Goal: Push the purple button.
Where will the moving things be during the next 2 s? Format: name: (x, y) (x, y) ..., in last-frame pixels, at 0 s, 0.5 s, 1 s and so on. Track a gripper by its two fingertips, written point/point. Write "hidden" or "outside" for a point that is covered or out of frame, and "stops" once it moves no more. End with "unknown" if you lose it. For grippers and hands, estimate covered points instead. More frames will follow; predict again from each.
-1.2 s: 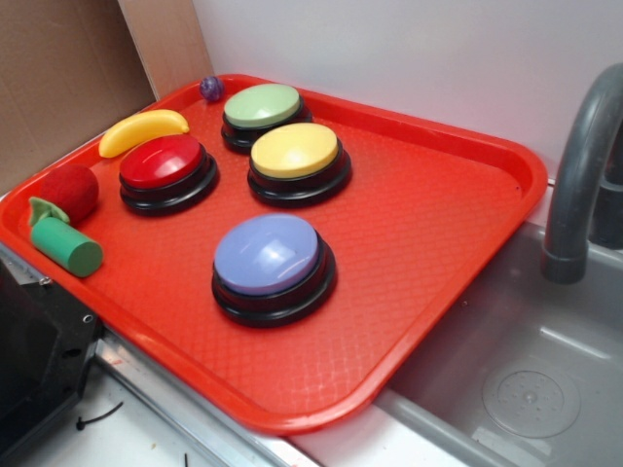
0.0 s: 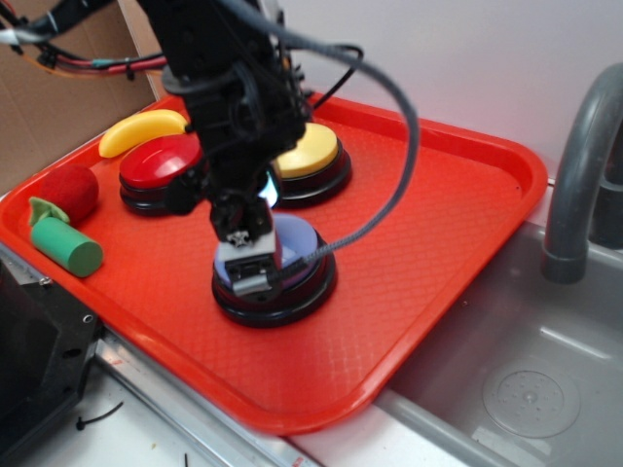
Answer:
robot's right gripper: (278, 203)/(282, 270) (275, 225)/(281, 280) (268, 212)/(275, 268) (233, 140)/(243, 194) (228, 111)/(239, 165)

